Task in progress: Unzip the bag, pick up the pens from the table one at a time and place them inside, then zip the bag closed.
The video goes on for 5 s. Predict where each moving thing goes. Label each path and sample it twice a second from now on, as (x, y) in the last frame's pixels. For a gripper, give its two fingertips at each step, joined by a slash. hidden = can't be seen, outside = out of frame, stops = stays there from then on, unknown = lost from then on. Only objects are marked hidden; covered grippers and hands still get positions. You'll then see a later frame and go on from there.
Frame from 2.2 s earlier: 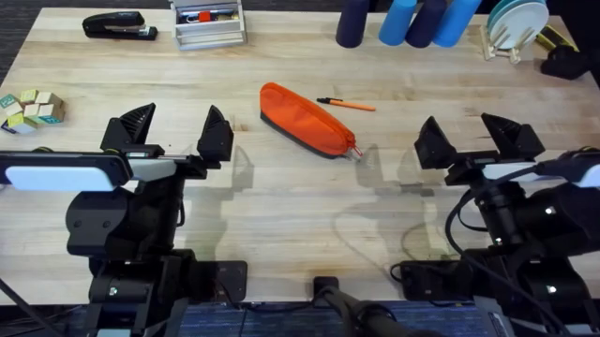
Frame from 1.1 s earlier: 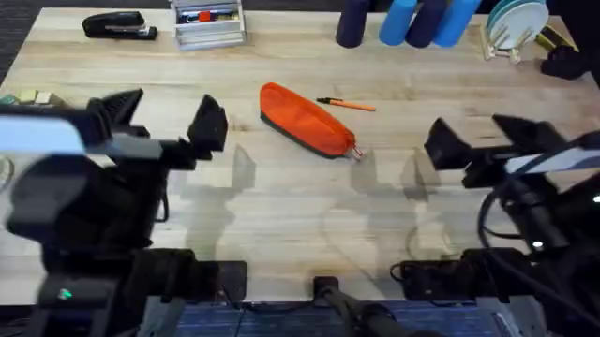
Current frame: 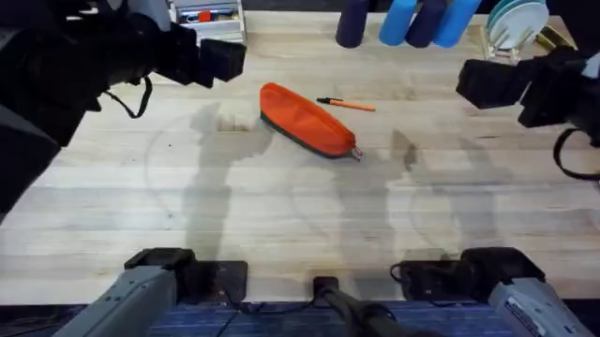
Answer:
robot's left gripper: (179, 24)/(232, 46) (222, 36)/(251, 85) (242, 36)/(263, 82) (246, 28)/(266, 71) (250, 40)/(268, 81) (264, 64)/(278, 98) (275, 76)/(283, 97) (280, 87)/(280, 87) stops
robot's right gripper: (470, 61)/(536, 54) (469, 61)/(535, 54) (469, 61)/(535, 54) (469, 62)/(534, 55) (469, 62)/(534, 55) (469, 62)/(534, 55) (469, 62)/(534, 55) (437, 79)/(489, 68) (405, 127)/(438, 112) (404, 130)/(436, 115) (401, 132)/(432, 120)

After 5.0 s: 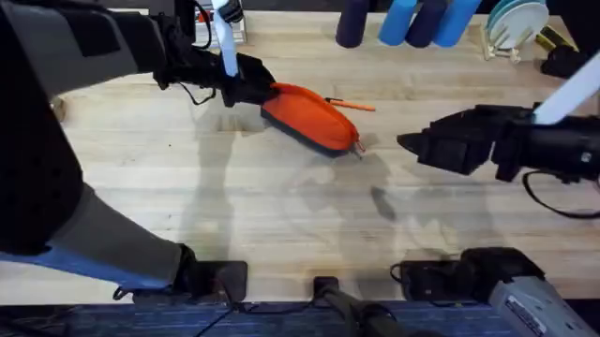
robot's right gripper: (401, 132)/(432, 120) (384, 132)/(412, 131) (363, 121)/(390, 118) (347, 129)/(373, 125) (338, 134)/(363, 129) (338, 135)/(360, 130) (346, 134)/(355, 131) (351, 133)/(351, 133) (346, 121)/(346, 121) (330, 105)/(330, 105) (303, 93)/(303, 93)

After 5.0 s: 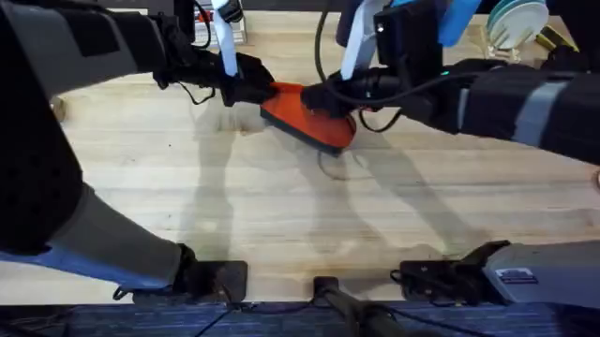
robot's left gripper: (279, 87)/(279, 87) (279, 87)/(279, 87) (279, 87)/(279, 87) (279, 87)/(279, 87) (273, 70)/(285, 103) (268, 75)/(281, 108) (244, 62)/(264, 104) (242, 70)/(262, 112) stops
robot's right gripper: (303, 93)/(303, 93) (279, 87)/(279, 87) (275, 88)/(278, 87) (282, 82)/(319, 58) (297, 82)/(335, 55) (303, 97)/(339, 70) (316, 78)/(316, 78) (315, 89)/(315, 89) (315, 107)/(315, 107) (312, 114)/(316, 111) (299, 124)/(329, 102)

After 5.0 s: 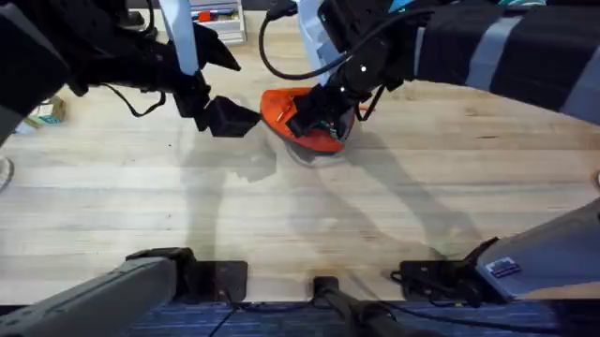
robot's right gripper: (299, 124)/(329, 102) (297, 104)/(331, 81) (342, 85)/(374, 52) (374, 82)/(395, 39) (384, 84)/(393, 35) (382, 95)/(387, 52) (380, 110)/(381, 73) (374, 121)/(374, 88) (366, 125)/(366, 95) (365, 121)/(365, 97) (360, 112)/(360, 110)

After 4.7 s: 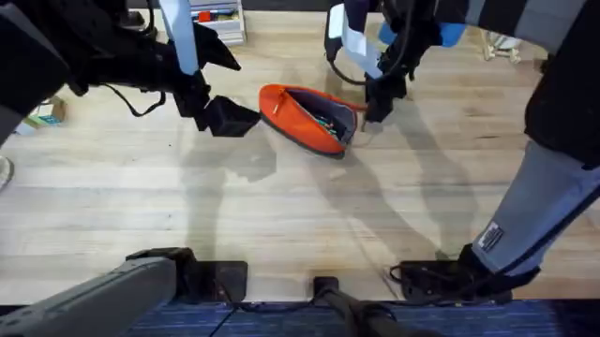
orange pen with black tip: (346, 104) (346, 104) (353, 94) (361, 80) (370, 74) (365, 86) (342, 92) (332, 96) (323, 100) (320, 104) (321, 109)
robot's right gripper: (364, 118)/(363, 101) (360, 111)/(360, 111) (365, 113)/(365, 113) (380, 84)/(380, 83) (395, 75)/(395, 75) (388, 98)/(388, 98) (367, 103)/(367, 103) (351, 108)/(351, 108) (344, 110)/(344, 110) (326, 115)/(326, 115) (319, 134)/(332, 105)

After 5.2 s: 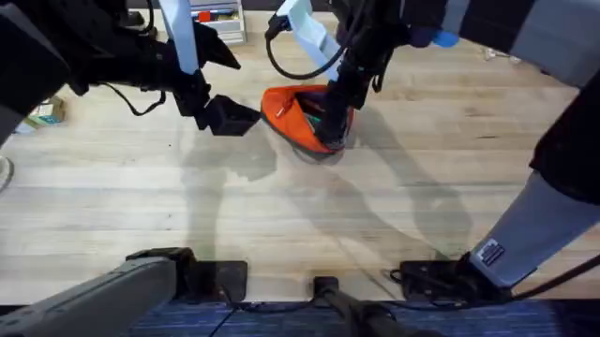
robot's left gripper: (241, 67)/(262, 110) (234, 66)/(255, 109) (195, 51)/(221, 94) (210, 68)/(228, 103) stops
robot's right gripper: (320, 136)/(332, 106) (317, 109)/(334, 77) (310, 85)/(340, 61) (321, 67)/(355, 37) (328, 46)/(371, 12) (312, 76)/(355, 47) (265, 53)/(325, 52) (252, 59)/(313, 67) (242, 72)/(301, 83) (247, 89)/(300, 96) (238, 90)/(287, 98)

